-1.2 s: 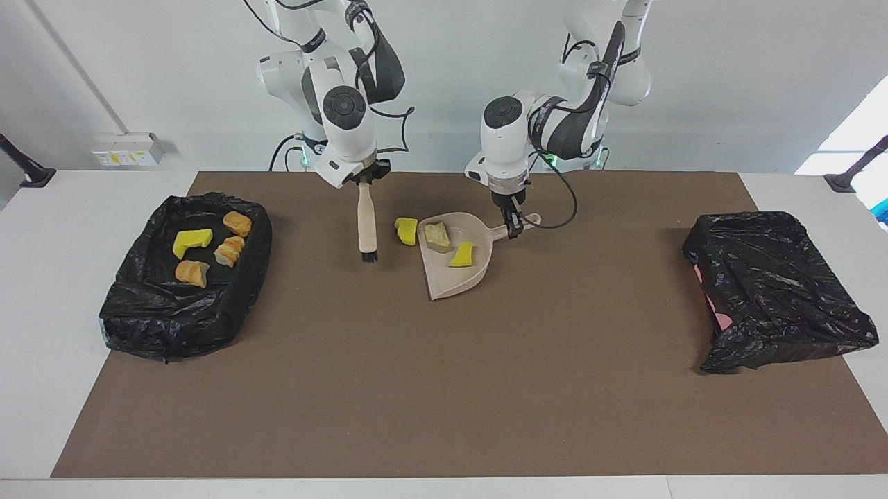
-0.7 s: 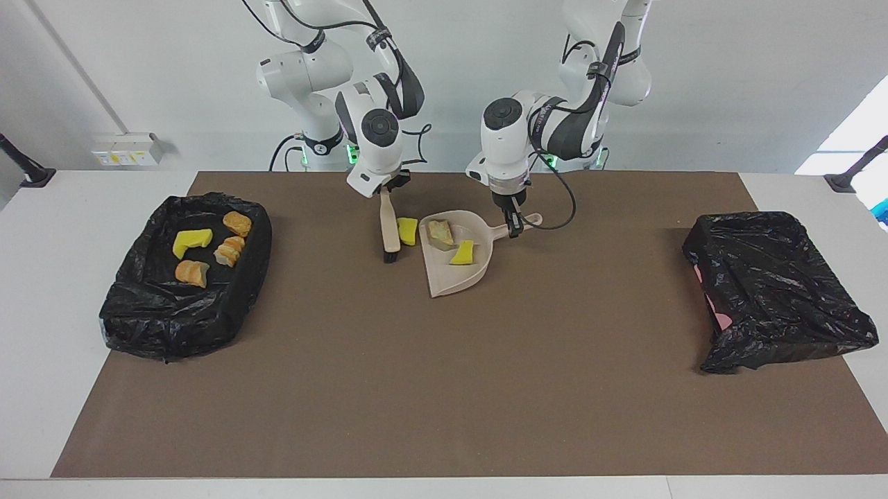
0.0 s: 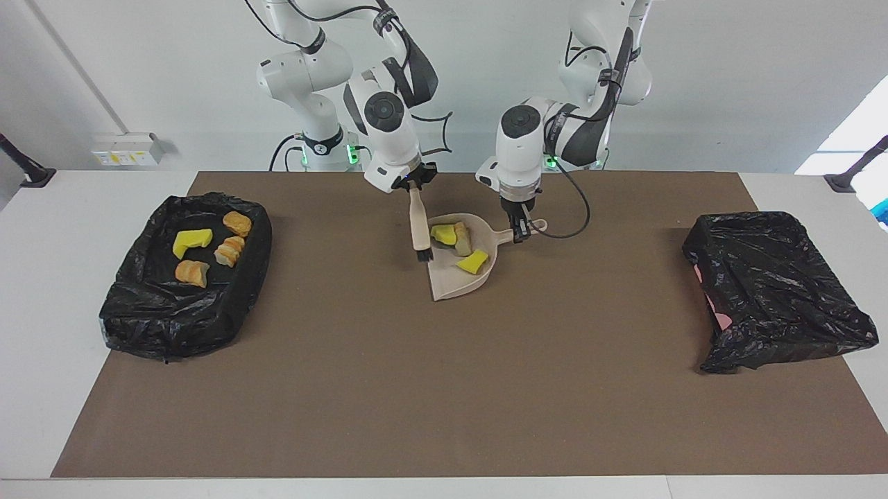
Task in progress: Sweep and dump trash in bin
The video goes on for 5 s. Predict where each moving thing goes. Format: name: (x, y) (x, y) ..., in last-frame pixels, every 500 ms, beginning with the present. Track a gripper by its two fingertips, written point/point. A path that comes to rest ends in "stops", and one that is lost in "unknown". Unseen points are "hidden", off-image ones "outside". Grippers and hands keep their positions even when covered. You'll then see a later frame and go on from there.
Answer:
beige hand brush: (419, 220) (395, 211) (419, 191) (439, 199) (444, 199) (442, 205) stops
beige dustpan: (463, 252) (473, 266) (499, 277) (534, 280) (575, 273) (653, 258) (702, 250) (794, 237) (829, 247) (859, 235) (823, 250)
yellow sponge chunk: (444, 234) (443, 244) (466, 252) (498, 251) (537, 244) (615, 229) (662, 223) (745, 217) (744, 246) stops
tan bread-like chunk: (462, 238) (467, 252) (491, 260) (525, 262) (566, 256) (644, 243) (692, 235) (779, 223) (772, 257) stops
yellow sponge wedge: (472, 262) (482, 275) (510, 288) (546, 291) (588, 286) (668, 272) (717, 263) (808, 247) (814, 265) (810, 283) (809, 286)
robot's left gripper: (514, 231)/(517, 240) (527, 247)/(531, 257) (562, 258)/(567, 268) (596, 258)/(602, 270) (647, 247)/(654, 259) (731, 235)/(739, 247) (821, 207)/(830, 219) outside outside outside outside
robot's right gripper: (413, 190)/(423, 188) (386, 176)/(396, 175) (416, 163)/(425, 163) (436, 180)/(445, 180) (437, 175)/(446, 175) (433, 182)/(442, 182) (433, 183)/(443, 182) (425, 186)/(453, 182) (399, 221)/(434, 219) (342, 262)/(381, 262) (267, 255)/(311, 260)

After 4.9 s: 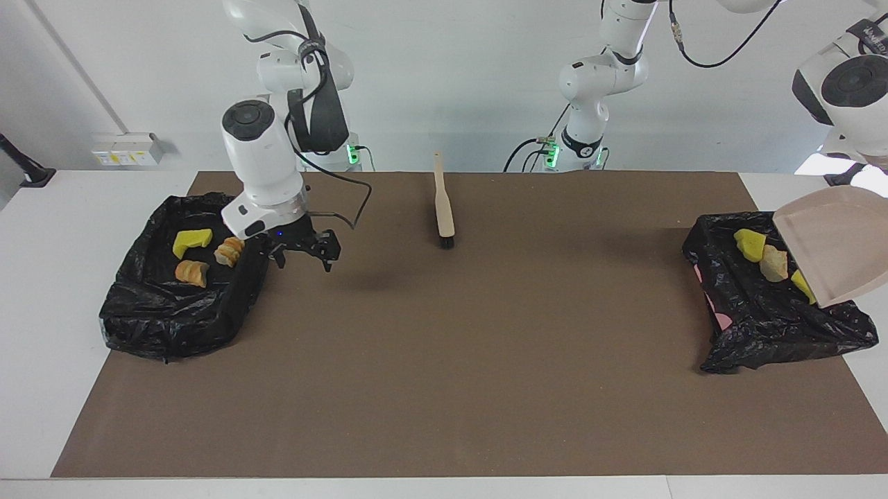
beige dustpan: (839, 241) (781, 271) (732, 288) (651, 289) (546, 298) (474, 318) (458, 325) stops
robot's left gripper: outside (832, 213)/(849, 222) (732, 220)/(749, 225) (622, 219)/(637, 221) (524, 234)/(539, 235) (456, 261)/(469, 262) (446, 270)/(462, 270) (469, 278)/(507, 276) (568, 271)/(611, 274) (652, 229)/(697, 234) (670, 197)/(719, 201)
robot's right gripper: (285, 265)/(328, 268) (214, 204)/(262, 210) (195, 156)/(243, 162) (195, 165)/(243, 171) (192, 146)/(241, 151) (200, 142)/(249, 146) stops

